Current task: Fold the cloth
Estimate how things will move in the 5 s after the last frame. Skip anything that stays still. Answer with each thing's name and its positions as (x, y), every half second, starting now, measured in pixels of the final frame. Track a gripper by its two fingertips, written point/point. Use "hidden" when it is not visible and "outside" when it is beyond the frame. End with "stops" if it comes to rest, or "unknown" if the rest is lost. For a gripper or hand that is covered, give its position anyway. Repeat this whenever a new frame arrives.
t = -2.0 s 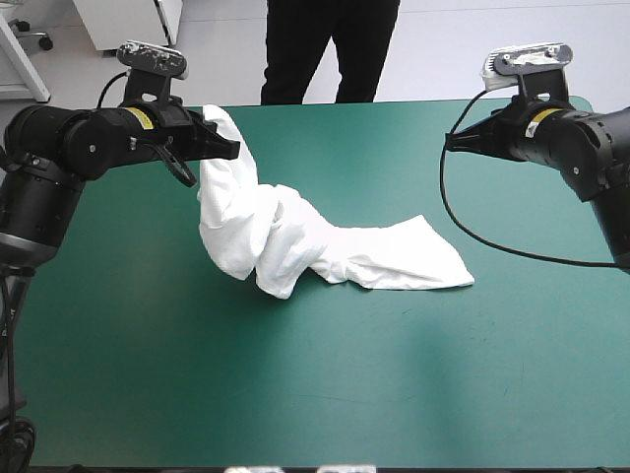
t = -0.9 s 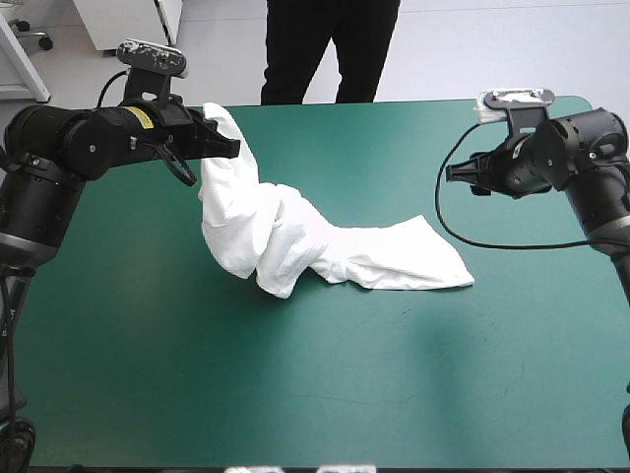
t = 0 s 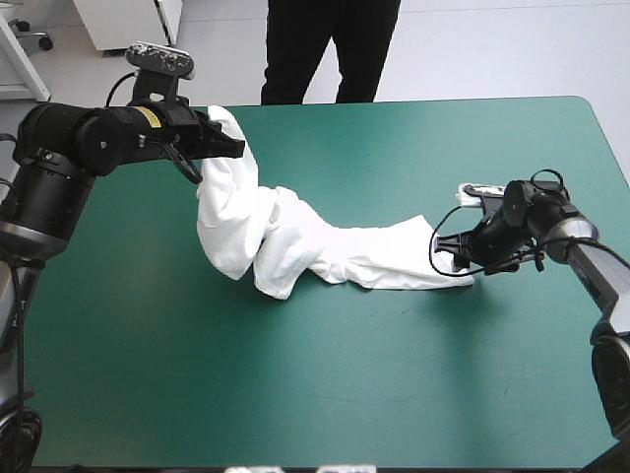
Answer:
white cloth: (300, 228) (300, 228) (299, 227) (315, 204) (316, 169) (308, 226) (313, 332) (315, 335) stops
left gripper: (218, 126)/(217, 131) (218, 126)/(217, 131) (218, 126)/(217, 131) (216, 122)/(215, 127) (184, 93)/(183, 99) (138, 150)/(137, 157) (172, 285)/(171, 290) (182, 305)/(181, 310) (180, 309)/(176, 325) (176, 309)/(170, 338) (192, 317)/(184, 349)
right gripper: (455, 241)/(458, 267) (444, 249)/(447, 275) (444, 267)/(445, 273) (468, 178)/(469, 183) (490, 80)/(490, 87) (522, 128)/(522, 136) (489, 282)/(490, 287) (469, 290)/(470, 295) (483, 287)/(484, 305) (503, 281)/(506, 315) (510, 279)/(513, 318)

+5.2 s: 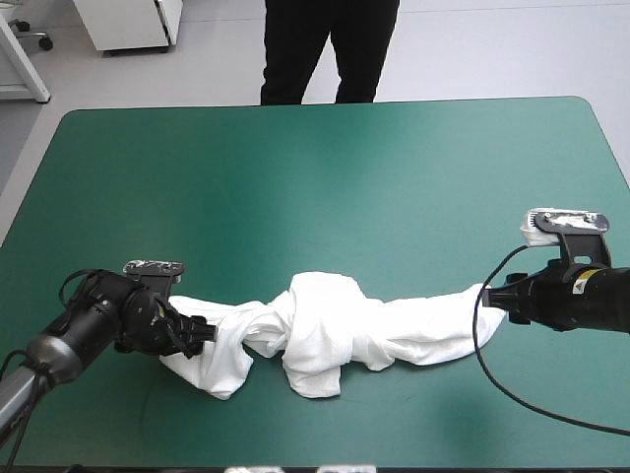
white cloth: (319, 333) (322, 333) (326, 333) (321, 332) (317, 332) (314, 327) (331, 216) (320, 97) (320, 192) (329, 263) (323, 257)
left gripper: (202, 321)/(194, 352) (207, 330)/(202, 351) (205, 340)/(203, 346) (202, 331)/(200, 336) (199, 322)/(197, 327) (195, 308)/(193, 313) (154, 164)/(153, 169) (55, 28)/(54, 36) (97, 158)/(96, 166) (167, 225)/(166, 230) (187, 223)/(185, 228)
right gripper: (510, 279)/(513, 318) (507, 283)/(510, 321) (501, 290)/(503, 326) (480, 301)/(481, 327) (458, 311)/(459, 327) (439, 317)/(440, 323) (494, 193)/(495, 199) (562, 53)/(561, 61) (553, 166)/(553, 174) (502, 228)/(502, 234) (473, 229)/(474, 234)

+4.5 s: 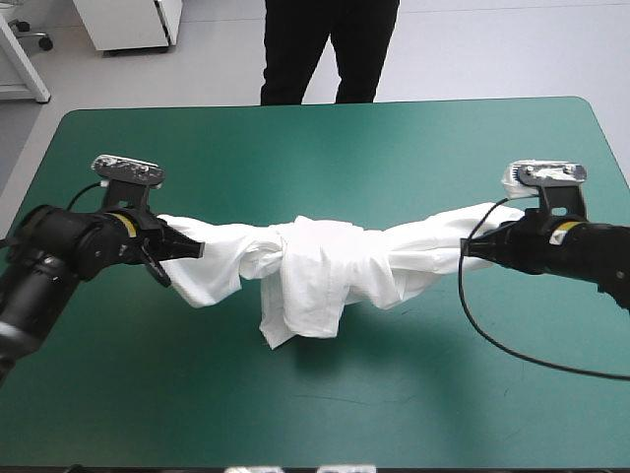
white cloth: (329, 263) (323, 257) (318, 251) (319, 250) (321, 250) (321, 249) (321, 249) (321, 249) (321, 249) (321, 249) (327, 242)
left gripper: (166, 225)/(165, 230) (186, 223)/(185, 228) (203, 221)/(200, 228) (202, 215)/(196, 235) (201, 210)/(191, 242) (235, 239)/(222, 270) (280, 279)/(264, 304) (278, 308)/(256, 329) (275, 314)/(260, 328) (272, 319)/(264, 327) (264, 297)/(261, 301)
right gripper: (502, 228)/(502, 234) (474, 229)/(475, 234) (453, 226)/(454, 233) (466, 203)/(469, 223) (479, 181)/(483, 213) (487, 175)/(491, 210) (494, 175)/(497, 210) (499, 174)/(501, 209) (484, 194)/(486, 217) (469, 213)/(470, 226) (465, 213)/(466, 219)

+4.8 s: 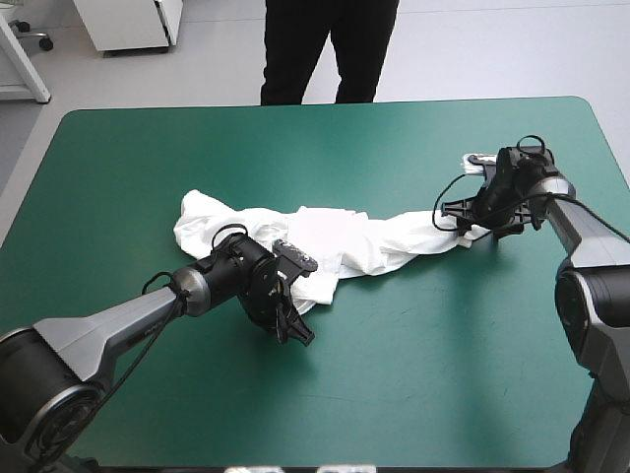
white cloth: (321, 249) (338, 228) (355, 207) (339, 166) (301, 162) (298, 214) (322, 233) (330, 262) stops
left gripper: (270, 322)/(267, 326) (254, 253)/(252, 257) (239, 184)/(237, 189) (164, 53)/(161, 59) (43, 2)/(40, 3) (1, 0)/(1, 0) (88, 82)/(85, 89) (185, 175)/(183, 179) (198, 198)/(196, 202) (196, 195)/(193, 205) (169, 143)/(163, 174)
right gripper: (459, 226)/(460, 232) (477, 191)/(478, 196) (495, 156)/(496, 161) (533, 65)/(533, 72) (617, 9)/(617, 16) (628, 10)/(628, 18) (566, 87)/(566, 95) (500, 162)/(501, 167) (470, 179)/(471, 183) (468, 182)/(470, 193) (484, 146)/(486, 177)

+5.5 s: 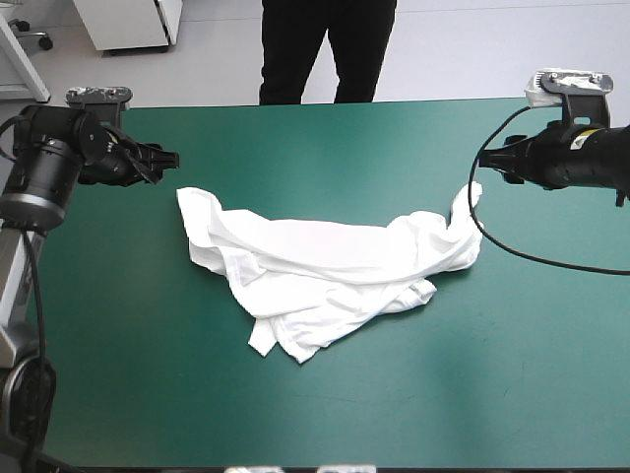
white cloth: (327, 265) (327, 265) (328, 266) (329, 266) (329, 266) (329, 266) (326, 264) (313, 254) (329, 158) (346, 181) (369, 207)
left gripper: (157, 149)/(155, 179) (187, 179)/(184, 203) (201, 203)/(197, 219) (198, 214)/(196, 219) (198, 215)/(196, 219) (198, 215)/(196, 220) (194, 208)/(192, 213) (178, 181)/(176, 186) (116, 62)/(115, 69) (32, 7)/(30, 8) (81, 80)/(80, 88)
right gripper: (508, 141)/(508, 178) (508, 141)/(508, 178) (507, 142)/(507, 179) (483, 176)/(484, 212) (443, 232)/(448, 265) (413, 271)/(419, 301) (410, 271)/(415, 296) (429, 255)/(431, 264) (514, 97)/(515, 104) (611, 20)/(611, 28) (591, 61)/(591, 69)

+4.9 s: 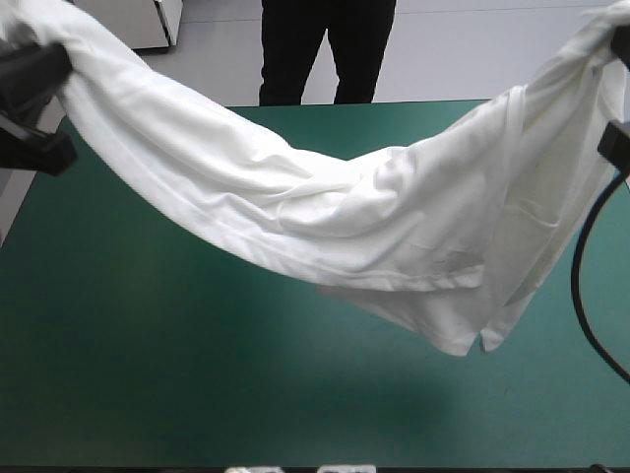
white cloth: (369, 196) (370, 247) (367, 277) (361, 274) stops
left gripper: (65, 55)/(64, 64) (140, 168)/(139, 174) (185, 238)/(183, 243) (184, 217)/(179, 232) (162, 180)/(154, 212) (133, 186)/(127, 221) (162, 192)/(156, 222) (175, 205)/(171, 232) (187, 215)/(184, 241) (187, 233)/(185, 242) (186, 236)/(185, 241)
right gripper: (615, 37)/(615, 46) (504, 147)/(504, 154) (439, 213)/(439, 218) (441, 193)/(443, 208) (459, 163)/(463, 196) (491, 167)/(495, 205) (491, 167)/(495, 205) (491, 167)/(495, 206) (490, 168)/(494, 207) (456, 187)/(463, 225) (423, 265)/(429, 299)

